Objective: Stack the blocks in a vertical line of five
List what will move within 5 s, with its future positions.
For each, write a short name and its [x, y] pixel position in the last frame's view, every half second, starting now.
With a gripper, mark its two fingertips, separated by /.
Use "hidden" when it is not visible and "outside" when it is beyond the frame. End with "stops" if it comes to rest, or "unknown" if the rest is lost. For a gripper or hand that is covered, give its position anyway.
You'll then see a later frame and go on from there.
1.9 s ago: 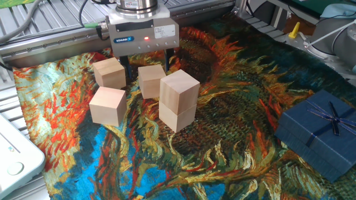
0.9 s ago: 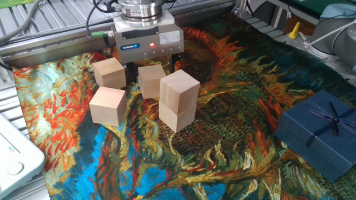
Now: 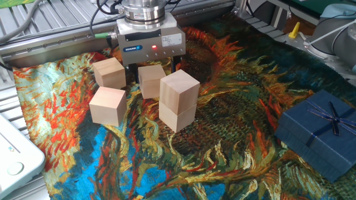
gripper: [172, 75]/[138, 82] [172, 76]/[138, 82] [172, 76]/[138, 82] [166, 77]/[140, 81] [163, 77]/[137, 81] [164, 80]/[138, 83] [163, 80]/[138, 83] [163, 81]/[138, 84] [159, 82]/[142, 83] [151, 82]/[149, 83] [153, 78]/[150, 79]

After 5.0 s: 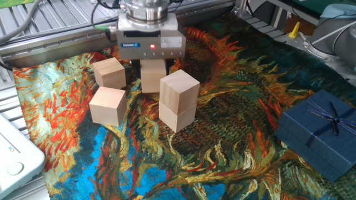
light wooden cube: [154, 75] [149, 63] [131, 37] [129, 25] [132, 21] [138, 28] [143, 34] [141, 34] [152, 44] [163, 54] [174, 63]
gripper: [153, 78]/[150, 78] [148, 63]/[145, 62] [135, 40]/[132, 39] [128, 22]/[126, 21] [131, 20]/[129, 19] [139, 25]/[137, 24] [144, 34]/[142, 32] [144, 34]/[142, 33] [156, 45]/[154, 43] [170, 54]/[168, 53] [176, 61]/[173, 60]

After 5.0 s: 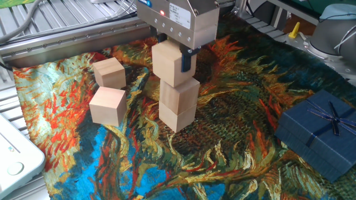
gripper: [175, 61]/[173, 59] [180, 65]/[178, 63] [183, 62]/[180, 60] [182, 63]/[179, 61] [179, 62]/[177, 61] [178, 63]/[176, 62] [177, 64]/[175, 62] [176, 63]/[174, 61] [176, 65]/[174, 64] [175, 64]/[173, 62] [174, 64]/[172, 62]

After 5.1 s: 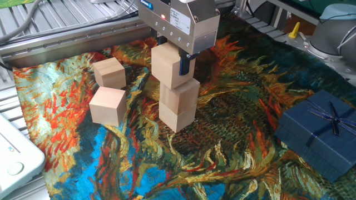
light wooden cube: [172, 66] [177, 67] [180, 69] [180, 69] [180, 69] [181, 70] stops
gripper: [174, 64]/[172, 62] [178, 65]/[176, 64] [181, 68]/[178, 66] [181, 68]/[178, 66] [181, 68]/[179, 67] [182, 68]/[180, 67] stops

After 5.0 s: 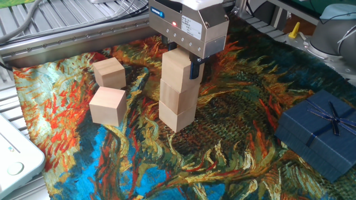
gripper: [184, 68]/[182, 67] [184, 69]/[182, 67] [184, 69]/[181, 67] [184, 68]/[182, 67] [184, 68]/[181, 67] [184, 69]/[182, 67] [184, 69]/[182, 67] [184, 69]/[182, 67] [184, 69]/[182, 68] [187, 71]/[179, 67] [195, 75]/[171, 63]

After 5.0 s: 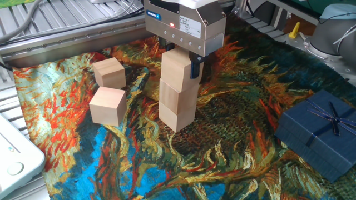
gripper: [195, 75]/[171, 63] [194, 75]/[170, 63] [197, 78]/[166, 61] [193, 78]/[164, 60] [195, 79]/[165, 61] [197, 80]/[167, 62] [199, 79]/[169, 61] [199, 79]/[169, 62] [206, 78]/[167, 57] [200, 82]/[161, 61] [203, 80]/[164, 60]

